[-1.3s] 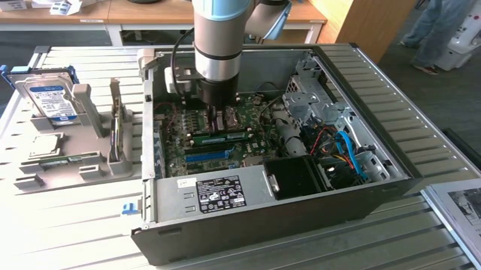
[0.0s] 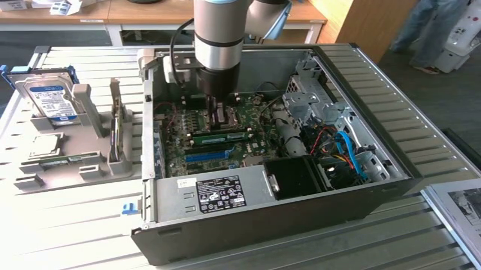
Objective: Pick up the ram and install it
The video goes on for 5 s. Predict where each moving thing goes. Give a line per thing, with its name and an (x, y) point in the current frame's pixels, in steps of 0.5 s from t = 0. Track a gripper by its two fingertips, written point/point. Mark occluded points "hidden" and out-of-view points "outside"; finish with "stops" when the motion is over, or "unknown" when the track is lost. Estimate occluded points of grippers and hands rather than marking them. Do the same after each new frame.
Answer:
black two-finger gripper: (214, 130)/(214, 127) (215, 127)/(215, 124) (215, 123)/(215, 121) (216, 120)/(216, 118) (216, 117)/(216, 115) (216, 115)/(216, 113) (216, 112)/(216, 110) (217, 110)/(217, 108) (217, 107)/(217, 105) (217, 105)/(217, 103) (217, 103)/(217, 101)

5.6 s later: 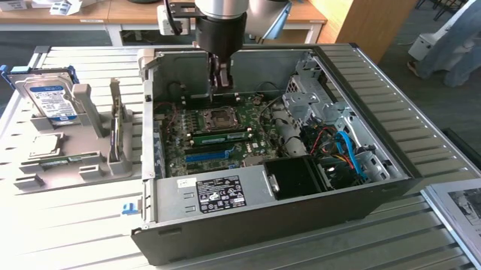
black two-finger gripper: (217, 103)/(217, 100) (221, 103)/(221, 100) (224, 103)/(224, 100) (227, 102)/(226, 100) (229, 102)/(228, 100) stops

